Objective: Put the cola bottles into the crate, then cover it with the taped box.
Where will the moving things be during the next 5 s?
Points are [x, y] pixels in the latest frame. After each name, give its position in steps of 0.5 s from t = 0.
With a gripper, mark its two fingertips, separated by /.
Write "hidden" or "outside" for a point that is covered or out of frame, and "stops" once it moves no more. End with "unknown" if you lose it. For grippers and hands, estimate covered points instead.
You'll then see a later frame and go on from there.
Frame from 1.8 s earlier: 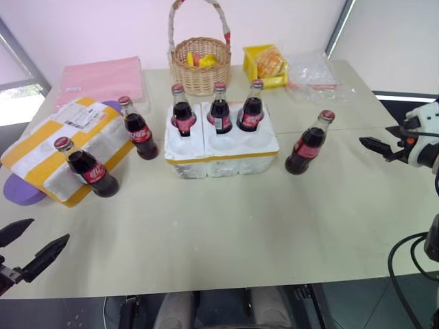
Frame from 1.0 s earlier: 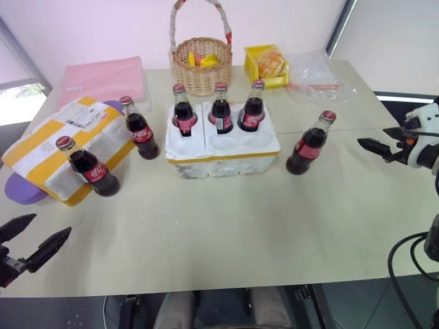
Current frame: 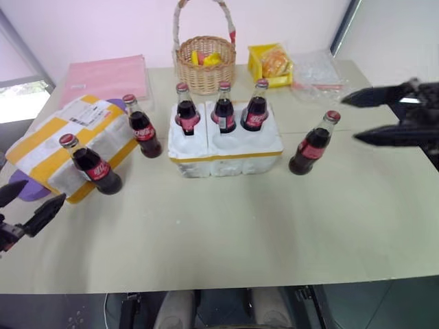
glass cola bottle: [92, 166] [96, 164] [99, 162] [100, 163] [101, 163] [104, 167] [162, 115] [214, 98] [237, 108] [238, 119] [237, 129]
left gripper: [28, 180]/[66, 194] [57, 174]/[91, 188] [84, 168]/[112, 182] [90, 162]/[117, 175] [95, 157]/[121, 168] [102, 156]/[126, 166] [166, 110]/[186, 129] [219, 96]/[234, 113] [240, 104]/[254, 118] [232, 109]/[248, 124] [214, 109]/[234, 129]
right gripper: [341, 101]/[353, 136] [325, 108]/[337, 144] [313, 112]/[325, 149] [312, 112]/[322, 148] [311, 113]/[319, 148] [309, 113]/[317, 147] [313, 121]/[315, 155] [317, 123]/[315, 157] [318, 122]/[314, 155] [315, 123]/[310, 155] [309, 125]/[304, 155]

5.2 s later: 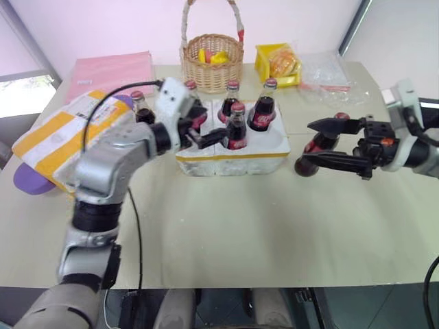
glass cola bottle: [149, 126] [149, 126] [149, 126] [149, 126] [149, 126] [147, 121] [148, 100] [185, 93] [190, 101] [195, 117] [194, 134]
left gripper: [207, 109]/[228, 131] [130, 129]/[155, 151] [110, 120]/[138, 131] [129, 123]/[152, 136] [142, 119]/[164, 130] [146, 119]/[166, 129] [152, 102]/[170, 113] [189, 96]/[207, 111] [193, 103]/[210, 120] [196, 120]/[211, 137] [195, 120]/[214, 142]
right gripper: [307, 125]/[302, 156] [305, 125]/[300, 154] [306, 121]/[300, 151] [305, 119]/[298, 147] [303, 120]/[296, 148] [300, 121]/[297, 152] [300, 124]/[299, 156] [301, 128]/[297, 159] [306, 127]/[299, 158] [305, 125]/[299, 156] [305, 123]/[298, 154]

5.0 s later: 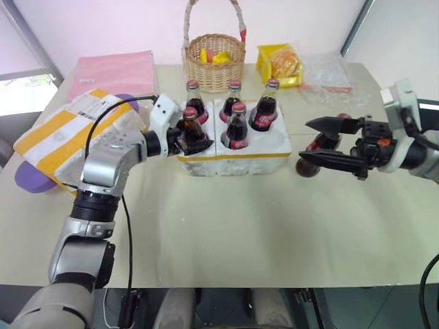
glass cola bottle: [320, 147] [320, 147] [320, 147] [320, 147] [318, 137] [312, 113] [307, 89] [280, 98] [266, 124] [265, 132] [264, 132]
left gripper: [195, 120]/[214, 142] [168, 103]/[185, 129] [177, 128]/[186, 160] [181, 127]/[192, 159] [183, 127]/[194, 159] [183, 130]/[195, 161] [183, 133]/[195, 164] [182, 133]/[196, 164] [180, 131]/[195, 162] [161, 132]/[178, 162] [76, 164]/[102, 190]
right gripper: [305, 123]/[298, 154] [305, 132]/[298, 160] [331, 165]/[317, 185] [336, 154]/[316, 165] [327, 139]/[306, 147] [314, 115]/[293, 125] [300, 92]/[280, 103] [271, 99]/[254, 112] [260, 116]/[245, 135] [279, 113]/[269, 138] [309, 101]/[309, 134]

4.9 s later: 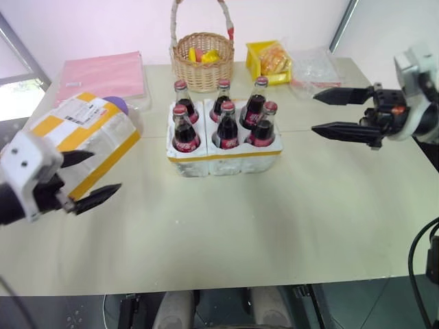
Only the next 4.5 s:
white foam box with yellow tape: [73, 145] [79, 143] [79, 143] [79, 143] [79, 135] [65, 108] [118, 80] [212, 79] [234, 93] [233, 110]
left gripper: [95, 154]/[122, 184] [0, 204]/[20, 215] [7, 182]/[17, 206] [21, 171]/[31, 191] [26, 164]/[32, 178] [5, 131]/[8, 144] [49, 90]/[50, 104] [131, 76]/[134, 89] [157, 87]/[159, 106] [168, 104]/[169, 136]
right gripper: [313, 97]/[311, 128] [292, 119]/[301, 156] [289, 115]/[297, 155] [290, 115]/[298, 154] [290, 120]/[297, 159] [293, 123]/[299, 161] [303, 124]/[305, 159] [313, 125]/[312, 157] [319, 123]/[316, 152] [322, 121]/[317, 149]

